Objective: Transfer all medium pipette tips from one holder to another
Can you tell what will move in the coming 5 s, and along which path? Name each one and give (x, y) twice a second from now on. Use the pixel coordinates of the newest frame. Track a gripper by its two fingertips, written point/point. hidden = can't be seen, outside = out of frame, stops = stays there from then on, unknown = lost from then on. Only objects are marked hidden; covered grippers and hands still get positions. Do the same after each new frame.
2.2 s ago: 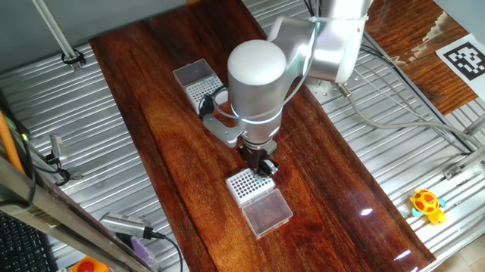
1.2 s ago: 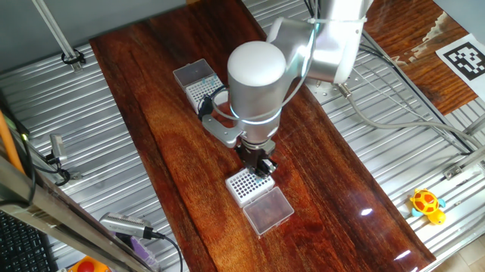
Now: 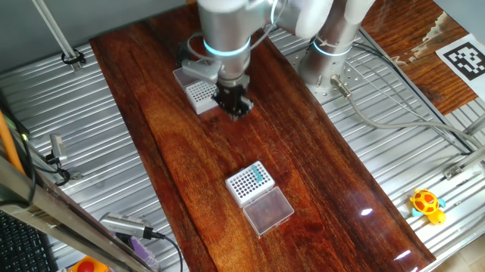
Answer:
gripper: (234, 117)/(234, 117) (235, 110)/(235, 110) (235, 110)/(235, 110) (232, 106)/(232, 106) (217, 84)/(217, 84) (216, 80)/(215, 79) (222, 82)/(213, 79) (227, 85)/(217, 80) (227, 86)/(222, 83) (225, 86)/(222, 85) (222, 83)/(221, 82)

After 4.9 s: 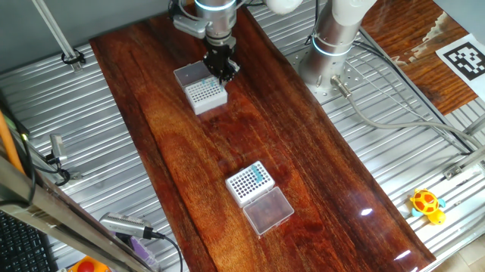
blue pipette tip: (222, 88) (226, 100) (230, 113) (234, 126) (232, 124) (240, 141) (248, 158) (255, 175) stops
gripper: (222, 83)/(221, 82) (218, 76)/(217, 76) (224, 96)/(223, 96) (236, 121)/(234, 120) (233, 117)/(232, 116) (236, 125)/(235, 125) (251, 159)/(249, 158) (255, 167)/(254, 166) stops

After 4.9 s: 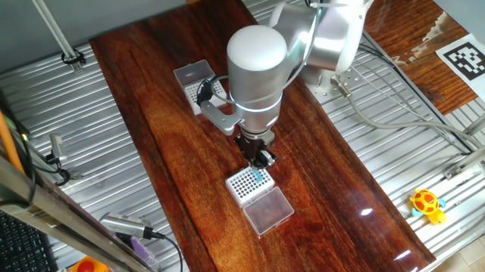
gripper: (255, 166)/(254, 165) (255, 167)/(253, 166) (256, 167)/(255, 166) (257, 169)/(255, 168) (257, 170)/(256, 169) (257, 171)/(256, 170) (258, 173)/(254, 169) (251, 165)/(251, 164) (236, 138)/(236, 138) (234, 120)/(234, 120) (232, 119)/(232, 119)

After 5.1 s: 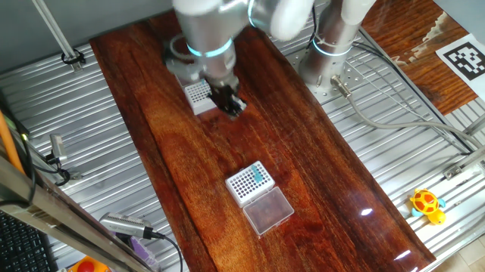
blue pipette tip: hidden hidden (211, 85) (211, 85) (211, 85) (211, 85) (210, 85) (209, 82) (207, 76) (208, 89) (214, 108)
gripper: (231, 116)/(231, 116) (222, 91)/(222, 91) (222, 79)/(217, 77) (219, 80)/(214, 77) (215, 83)/(210, 81) (214, 84)/(209, 82) (211, 83)/(210, 82) (209, 80)/(208, 79) (209, 73)/(207, 72) (207, 83)/(206, 82) (216, 106)/(215, 105)

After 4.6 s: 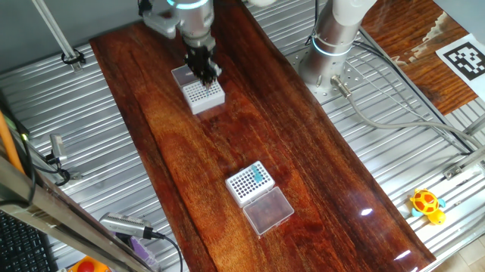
blue pipette tip: (208, 91) (216, 112) (219, 120) (219, 119) (222, 124) (236, 149) (246, 170) (248, 170) (251, 171) stops
gripper: (207, 88)/(206, 87) (218, 110)/(217, 109) (219, 112)/(218, 111) (219, 113)/(218, 112) (222, 119)/(221, 118) (233, 147)/(231, 146) (246, 165)/(245, 164) (248, 165)/(247, 163) (251, 164)/(250, 163) (254, 165)/(253, 164) (255, 165)/(254, 164)

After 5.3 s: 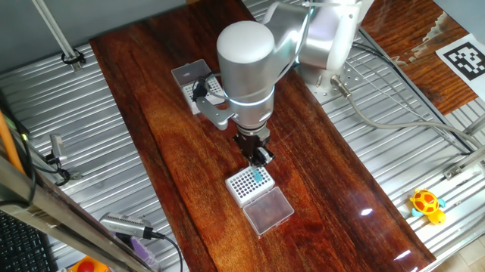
gripper: (255, 165)/(254, 164) (255, 166)/(253, 165) (252, 168)/(251, 167) (255, 170)/(248, 164) (243, 156)/(237, 152) (229, 126)/(223, 123) (225, 110)/(220, 108) (218, 102)/(214, 99) (203, 81)/(199, 79) (200, 75)/(195, 73) (200, 77)/(195, 76)

